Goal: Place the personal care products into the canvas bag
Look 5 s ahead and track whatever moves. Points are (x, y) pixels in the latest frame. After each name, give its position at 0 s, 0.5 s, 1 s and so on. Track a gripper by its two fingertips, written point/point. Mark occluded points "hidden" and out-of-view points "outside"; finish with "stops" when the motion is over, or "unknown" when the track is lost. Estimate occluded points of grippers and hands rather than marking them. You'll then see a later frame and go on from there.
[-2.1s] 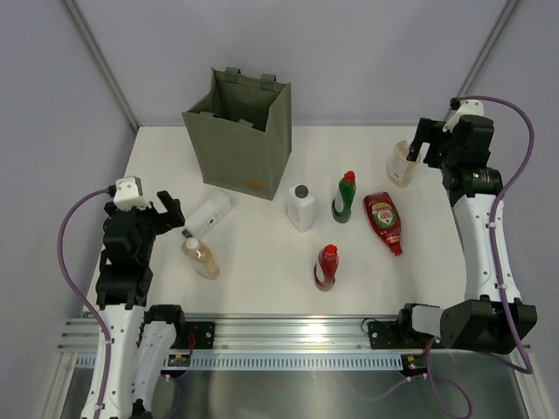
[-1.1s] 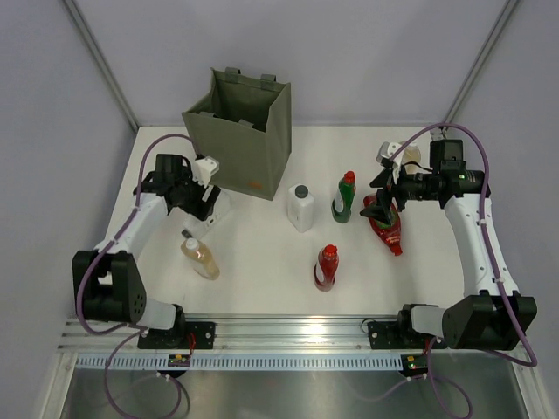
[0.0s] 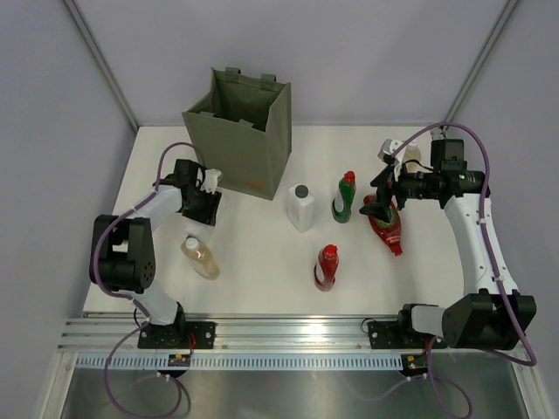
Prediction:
olive canvas bag: (240, 134) (240, 134) (240, 134) (240, 134) (241, 134) (250, 133) (256, 132) stops
white bottle with dark cap: (204, 215) (205, 170) (217, 105) (236, 76) hidden hidden hidden hidden hidden hidden hidden
white bottle with dark cap: (300, 208) (300, 208) (300, 208) (300, 208) (300, 208) (300, 208) (300, 208) (300, 208) (300, 208) (303, 205) (293, 169)
robot's left gripper: (202, 218)/(213, 222) (203, 195)/(215, 198) (216, 108)/(226, 103) (238, 72)/(249, 68) (261, 112)/(275, 109) (261, 106)/(283, 103) (236, 93)/(261, 94) (183, 143)/(215, 143) (176, 192)/(206, 188) (174, 200)/(204, 195) (172, 203)/(201, 197)
robot's right gripper: (360, 210)/(370, 184) (360, 207)/(370, 182) (358, 201)/(369, 177) (358, 205)/(369, 181) (358, 205)/(369, 181) (357, 205)/(367, 183) (336, 210)/(340, 184) (290, 193)/(314, 177) (289, 199)/(312, 188) (299, 199)/(311, 194) (292, 170)/(302, 170)

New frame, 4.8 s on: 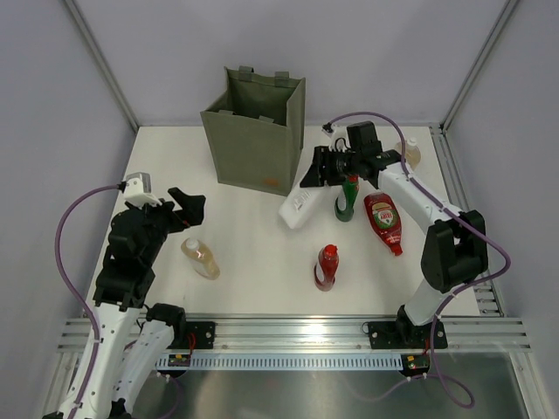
white bottle with dark cap: (304, 200) (275, 115) (272, 107) (267, 122) hidden hidden hidden hidden hidden hidden hidden
amber bottle with white cap: (201, 258) (201, 258) (201, 258) (201, 258) (201, 258) (201, 258) (203, 250) (201, 246) (210, 219) (224, 160) (240, 102)
robot's left gripper: (173, 202)/(202, 196) (170, 204)/(199, 197) (168, 210)/(197, 201) (166, 223)/(194, 212) (166, 245)/(185, 224) (177, 257)/(198, 233) (190, 254)/(214, 234) (193, 247)/(208, 238) (200, 221)/(215, 216) (208, 164)/(220, 157) (225, 88)/(237, 78)
robot's right gripper: (301, 184)/(311, 183) (280, 96)/(288, 97) (274, 76)/(284, 77) (258, 126)/(265, 117) (254, 137)/(264, 117) (261, 121)/(277, 100) (294, 146)/(306, 121) (306, 184)/(314, 163) (309, 184)/(316, 164) (314, 179)/(323, 160) (320, 178)/(330, 161)

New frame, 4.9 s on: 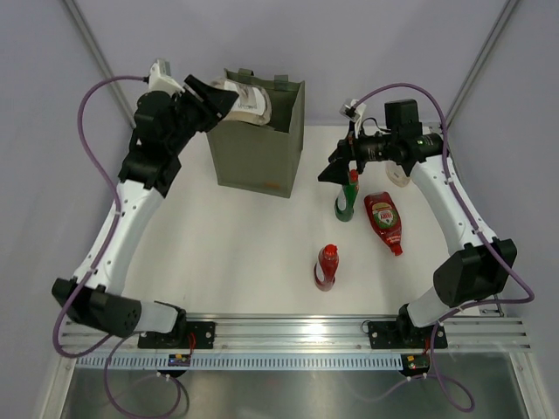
amber bottle with white cap: (239, 101) (242, 103) (250, 121) (257, 136) stops
green bottle with red cap: (347, 197) (347, 197) (347, 197) (347, 197) (347, 197) (348, 197) (348, 197) (340, 199) (317, 209) (294, 212) (284, 212)
robot's left gripper: (222, 102)/(233, 92) (232, 92)/(245, 86) (226, 94)/(252, 92) (221, 79)/(251, 77) (183, 125)/(215, 125) (181, 199)/(208, 195) (199, 207)/(222, 204) (249, 208)/(265, 220) (277, 200)/(288, 216) (289, 207)/(295, 225) (295, 212)/(295, 218)
robot's right gripper: (319, 177)/(328, 160) (320, 181)/(330, 163) (323, 188)/(332, 169) (326, 185)/(337, 167) (350, 187)/(375, 182) (337, 194)/(362, 189) (343, 187)/(356, 185) (344, 192)/(355, 191) (321, 193)/(325, 186) (292, 202)/(292, 194) (281, 202)/(281, 194)

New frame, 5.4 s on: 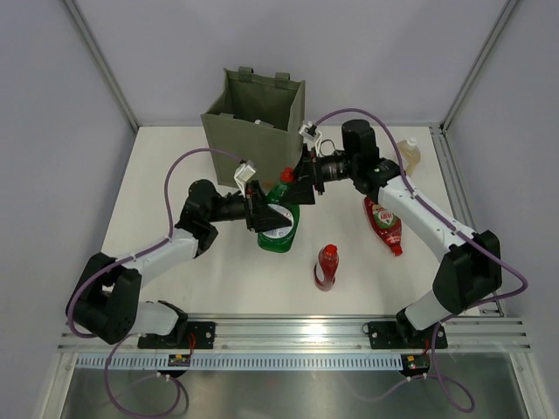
green bottle with red cap: (279, 214) (254, 184) (251, 100) (264, 99) (273, 119) hidden hidden hidden hidden hidden hidden
red bottle with white label: (326, 268) (326, 268) (326, 268) (326, 268) (326, 268) (326, 268) (326, 268) (326, 268) (329, 268) (335, 268) (343, 268)
robot's left gripper: (291, 215)/(291, 220) (264, 187)/(267, 190) (254, 79)/(261, 79) (262, 97)/(271, 97) (259, 101)/(282, 103) (216, 86)/(246, 93) (191, 184)/(221, 189) (183, 211)/(212, 214) (184, 216)/(213, 219) stops
robot's right gripper: (280, 201)/(282, 188) (311, 165)/(317, 147) (323, 178)/(330, 160) (325, 184)/(333, 166) (329, 200)/(336, 181) (312, 221)/(324, 201) (300, 241)/(318, 218) (307, 255)/(327, 233) (315, 267)/(333, 245) (323, 275)/(335, 260) (324, 275)/(340, 254)

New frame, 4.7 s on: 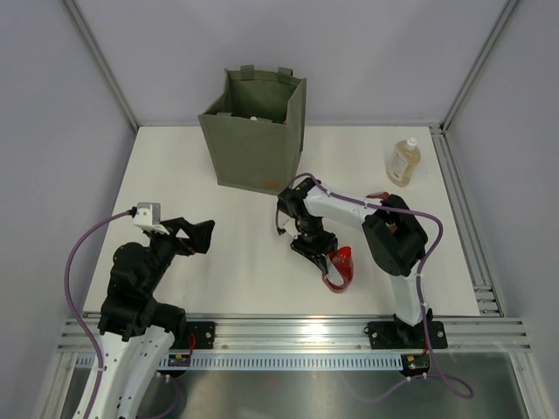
red bottle with white label: (338, 269) (348, 266) (357, 263) (368, 261) (355, 245) (345, 231) (342, 229) (345, 233) (337, 217) (310, 137) (282, 59)
robot's right gripper: (326, 272)/(333, 263) (329, 273)/(343, 250) (348, 274)/(356, 248) (362, 276)/(367, 253) (351, 257)/(355, 245) (331, 238)/(338, 229) (325, 226)/(333, 218) (331, 234)/(344, 219) (337, 243)/(343, 236) (309, 211)/(313, 204) (269, 55)/(279, 48)

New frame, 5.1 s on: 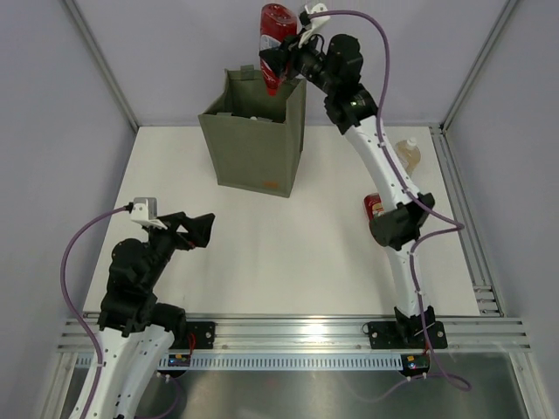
red bottle with white label: (277, 46) (260, 115) (279, 136) stops
amber bottle with white cap: (403, 162) (403, 162) (403, 162) (403, 162) (403, 162) (403, 160) (396, 167) (356, 181) (331, 202) (320, 213) (300, 216)
robot's left gripper: (184, 213)/(212, 213) (182, 215)/(209, 215) (182, 214)/(210, 215) (190, 213)/(217, 214) (194, 211)/(220, 212) (201, 208)/(225, 209) (252, 211)/(271, 223) (304, 197)/(318, 215) (327, 217)/(335, 238) (328, 223)/(332, 232) (295, 222)/(300, 229)
robot's right gripper: (261, 52)/(271, 45) (247, 121)/(264, 103) (282, 81)/(300, 55) (406, 148)/(432, 145) (402, 166)/(426, 162) (397, 158)/(414, 153) (394, 164)/(405, 160) (362, 178)/(366, 167) (327, 211)/(323, 197) (320, 213)/(316, 200) (318, 207)/(314, 184)

